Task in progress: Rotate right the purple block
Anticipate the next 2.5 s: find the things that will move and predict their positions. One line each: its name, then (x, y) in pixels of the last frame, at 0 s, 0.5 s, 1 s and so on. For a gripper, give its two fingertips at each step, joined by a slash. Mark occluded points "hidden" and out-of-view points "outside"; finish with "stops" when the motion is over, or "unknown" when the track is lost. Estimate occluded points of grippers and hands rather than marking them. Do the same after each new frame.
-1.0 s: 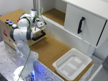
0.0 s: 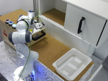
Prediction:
gripper: (33, 30)/(29, 32) (31, 31)/(29, 32) (30, 30)/(29, 31) (32, 29)/(30, 30) (34, 29)/(32, 28) (34, 29)/(32, 28)

